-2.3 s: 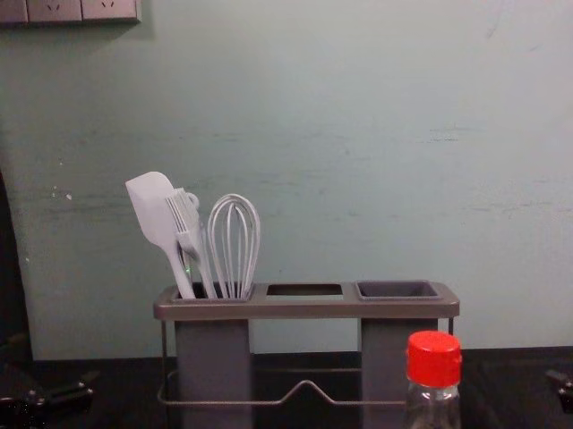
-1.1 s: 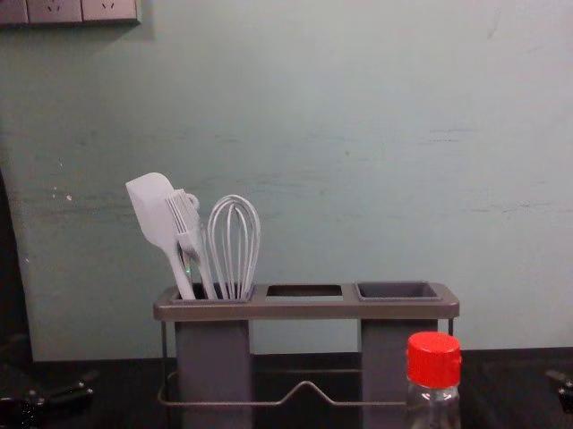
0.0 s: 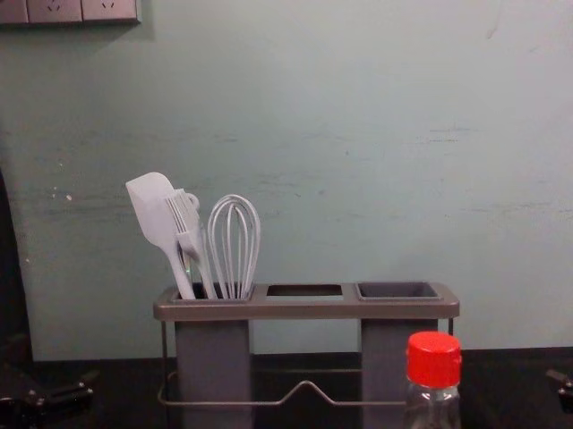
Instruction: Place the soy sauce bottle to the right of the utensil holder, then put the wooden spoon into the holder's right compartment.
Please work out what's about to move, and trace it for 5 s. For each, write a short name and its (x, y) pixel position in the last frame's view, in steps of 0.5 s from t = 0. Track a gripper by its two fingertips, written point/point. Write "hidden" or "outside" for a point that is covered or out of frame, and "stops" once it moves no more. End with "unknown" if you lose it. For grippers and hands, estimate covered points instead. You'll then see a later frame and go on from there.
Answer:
robot's right gripper: (555, 382)/outside (566, 365)/outside outside outside outside (565, 419)/outside (483, 420)/(531, 378) (420, 420)/(472, 365) (396, 400)/(450, 350) (367, 389)/(424, 341) (362, 386)/(420, 338)

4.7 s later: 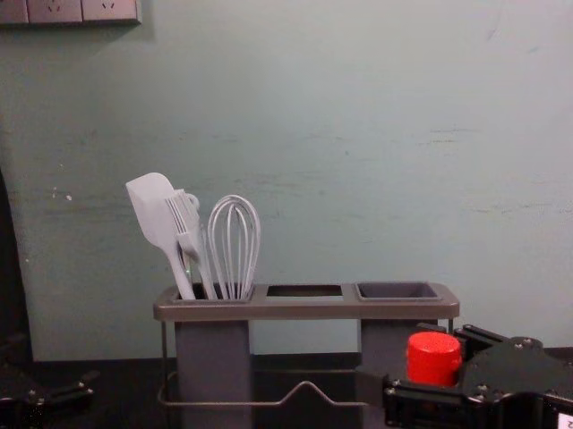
soy sauce bottle with red cap: (433, 383) (434, 383) (435, 383) (435, 383) (473, 372) (538, 361) (559, 374) (564, 392) (554, 365) (546, 355) (540, 353)
robot's right gripper: (362, 386)/(419, 338) (364, 384)/(419, 339) (376, 373)/(407, 348) (383, 369)/(405, 351) (407, 349)/(429, 331) (495, 313)/(517, 298) (541, 298)/(564, 284) (557, 307)/outside (528, 291)/(550, 281) (516, 283)/(538, 273) (499, 280)/(521, 270)

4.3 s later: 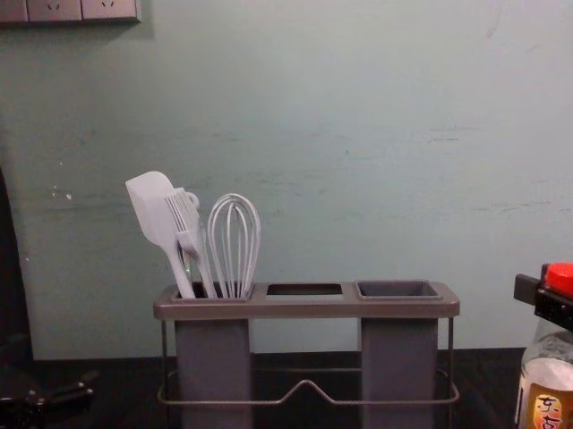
soy sauce bottle with red cap: (548, 356) (543, 354) (537, 352) (532, 351) (527, 355) stops
robot's right gripper: (521, 287)/(543, 277) (505, 279)/(527, 269) (497, 281)/(519, 272) (497, 280)/(519, 271) (483, 286)/(532, 265) (480, 288)/(536, 264) (488, 268)/(546, 244) (501, 199)/(562, 179) (467, 178)/(523, 153) (370, 281)/(428, 236) outside/(375, 386)

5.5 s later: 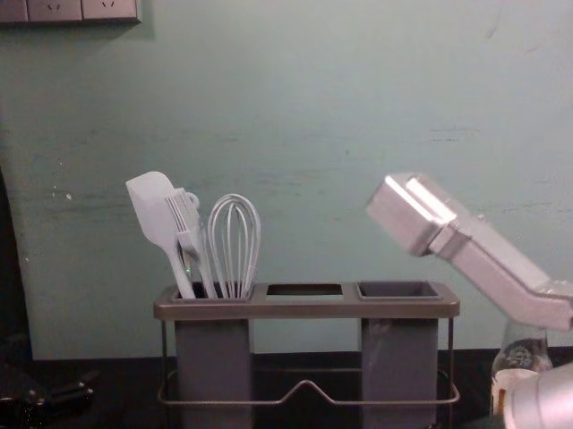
wooden spoon: hidden hidden hidden hidden hidden hidden hidden hidden hidden (270, 413) (318, 375)
robot's right gripper: outside outside outside outside outside outside outside outside outside outside (255, 405)/(319, 354)

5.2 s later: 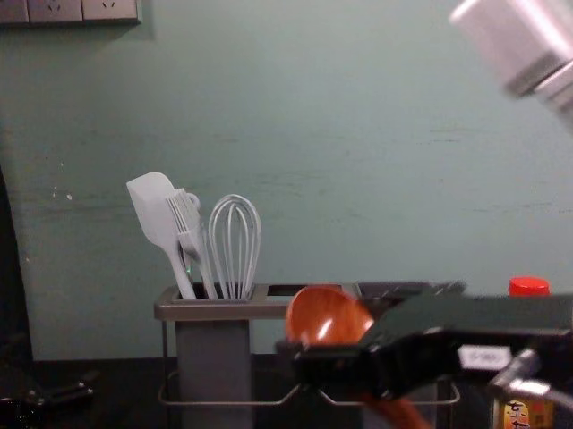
wooden spoon: (349, 350) (510, 244) hidden hidden hidden hidden hidden (560, 87) (512, 87) (441, 116) (398, 137)
robot's right gripper: (281, 365)/(346, 317) (446, 250)/(513, 216) outside outside outside outside outside (533, 100)/outside (446, 14)/(510, 2) (375, 33)/(430, 27) (336, 66)/(389, 54)

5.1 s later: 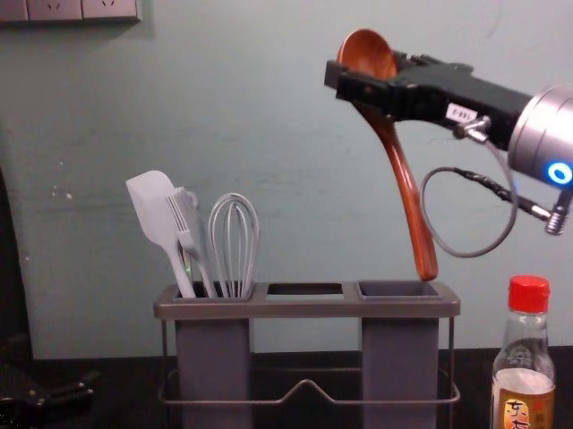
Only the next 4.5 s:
wooden spoon: (389, 141) (380, 165) (375, 187) (378, 198) (386, 199) (393, 210) (398, 229) (399, 248) (398, 266) (383, 277)
robot's right gripper: (331, 75)/(383, 62) (322, 103)/(372, 87) (318, 122)/(367, 106) (326, 140)/(374, 122) (337, 137)/(388, 119) (349, 145)/(400, 127) (359, 175)/(408, 153) (367, 212)/(416, 188) (363, 225)/(411, 200) (359, 227)/(416, 198)

